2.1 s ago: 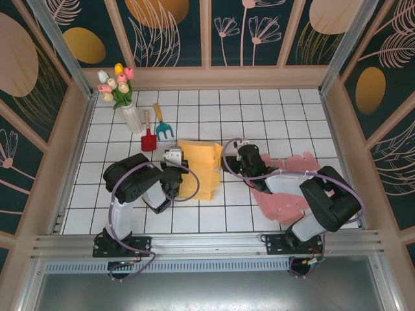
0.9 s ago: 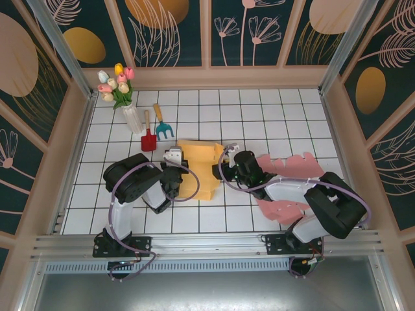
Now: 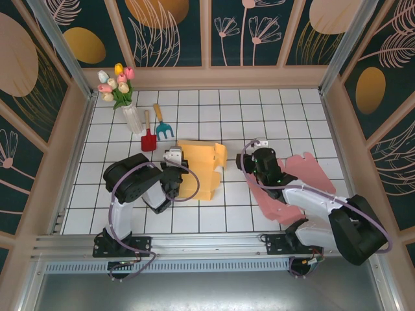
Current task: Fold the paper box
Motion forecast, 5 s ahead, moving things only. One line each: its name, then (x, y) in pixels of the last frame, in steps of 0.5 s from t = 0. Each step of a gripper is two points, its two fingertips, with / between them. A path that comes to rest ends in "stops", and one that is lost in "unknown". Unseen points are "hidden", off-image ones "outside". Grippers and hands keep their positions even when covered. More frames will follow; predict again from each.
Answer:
yellow paper box: (198, 170) (198, 170) (198, 169) (198, 169) (198, 169) (201, 168) (203, 168) (204, 169) (206, 170) (207, 171) (214, 168)
robot's left gripper: (178, 149)/(179, 149) (179, 149)/(179, 149) (179, 149)/(179, 149) (179, 149)/(180, 149) (179, 150)/(180, 150) (182, 150)/(183, 150) (184, 151)/(185, 151) (188, 151)/(189, 151) (190, 151)/(191, 151) (190, 150)/(190, 151) (204, 139)/(204, 139)
robot's right gripper: (240, 155)/(252, 154) (229, 159)/(240, 157) (222, 160)/(232, 157) (212, 159)/(221, 155) (207, 158)/(217, 154) (214, 161)/(224, 157) (217, 157)/(225, 155) (226, 154)/(227, 154) (224, 159)/(231, 159) (223, 157)/(234, 156) (254, 143)/(268, 144)

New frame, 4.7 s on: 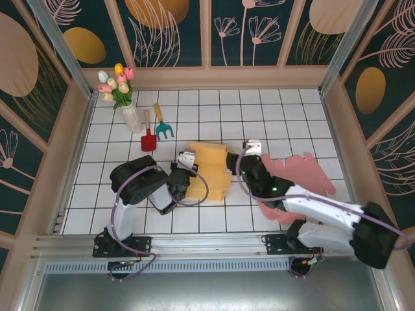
yellow paper box: (207, 171) (219, 165) (202, 177) (200, 175) (201, 170) (202, 169) (202, 170) (202, 171) (202, 171) (200, 168) (205, 159)
robot's left gripper: (189, 150)/(190, 150) (218, 132)/(219, 133) (210, 153)/(210, 153) (211, 160)/(211, 161) (216, 159)/(216, 160) (216, 153)/(215, 160) (217, 132)/(219, 141) (189, 128)/(205, 136) (180, 147)/(193, 152) (191, 147)/(191, 148) (198, 140)/(198, 141)
robot's right gripper: (232, 152)/(244, 152) (261, 147)/(275, 149) (280, 152)/(293, 154) (276, 152)/(289, 154) (275, 152)/(289, 154) (274, 153)/(288, 155) (275, 152)/(289, 155) (273, 152)/(288, 154) (268, 152)/(284, 154) (257, 153)/(275, 152) (237, 144)/(251, 136)

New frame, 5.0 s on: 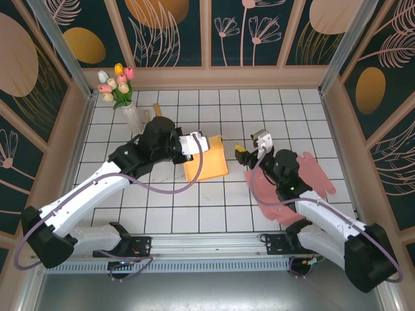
yellow paper box: (205, 159) (203, 165) (202, 171) (202, 171) (203, 171) (205, 172) (208, 168) (210, 164) (211, 163) (211, 164) (208, 168)
robot's left gripper: (198, 140)/(198, 141) (199, 151)/(199, 152) (199, 154)/(199, 154) (200, 156)/(200, 156) (200, 156)/(200, 157) (202, 155)/(202, 156) (204, 151)/(204, 154) (162, 116)/(173, 117) (170, 129)/(181, 126) (177, 143)/(187, 137) (191, 148)/(200, 142)
robot's right gripper: (237, 144)/(251, 136) (229, 152)/(236, 138) (225, 156)/(229, 142) (223, 162)/(225, 148) (218, 166)/(218, 152) (218, 162)/(218, 157) (220, 152)/(220, 151) (225, 150)/(225, 150) (225, 151)/(225, 151) (225, 152)/(225, 152) (223, 156)/(223, 156)

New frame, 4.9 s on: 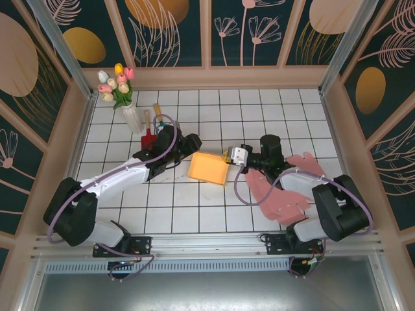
yellow paper box: (208, 168) (208, 169) (211, 166) (212, 166) (212, 167) (213, 167) (213, 168) (212, 174) (213, 176) (218, 170) (222, 166)
robot's left gripper: (189, 146)/(199, 141) (192, 147)/(200, 141) (192, 158)/(198, 153) (189, 159)/(194, 155) (186, 161)/(191, 158) (184, 166)/(189, 162) (183, 165)/(188, 162) (181, 166)/(189, 161) (191, 175)/(200, 172) (201, 166)/(209, 163) (204, 160)/(211, 157)
robot's right gripper: (223, 156)/(223, 156) (223, 158)/(223, 156) (221, 162)/(221, 155) (224, 174)/(224, 157) (220, 170)/(226, 143) (219, 138)/(242, 131) (222, 162)/(244, 158) (218, 166)/(239, 164) (215, 173)/(237, 171) (217, 173)/(238, 172) (224, 168)/(244, 169)

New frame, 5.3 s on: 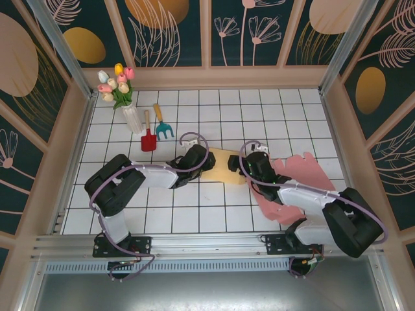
yellow paper box: (224, 166) (221, 166) (218, 166) stops
robot's left gripper: (203, 160)/(211, 157) (202, 159)/(210, 157) (193, 163)/(203, 159) (189, 172)/(199, 165) (188, 174)/(203, 161) (191, 174)/(207, 159) (195, 177)/(210, 163) (195, 178)/(209, 165) (194, 178)/(207, 165) (194, 178)/(208, 165) (192, 176)/(207, 161)
robot's right gripper: (233, 158)/(253, 162) (232, 162)/(246, 164) (228, 162)/(238, 163) (226, 163)/(236, 164) stops

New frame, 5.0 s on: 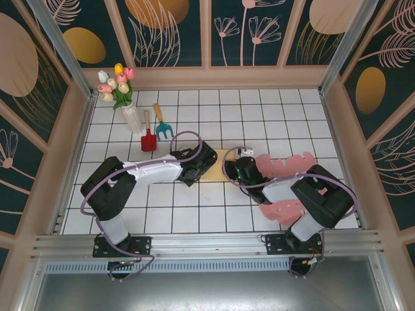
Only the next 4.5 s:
robot's right gripper: (226, 162)/(235, 163) (226, 162)/(234, 163) (226, 162)/(234, 163) (226, 162)/(234, 163) (226, 164)/(236, 165) (228, 170)/(238, 170) (230, 174)/(239, 174) stops

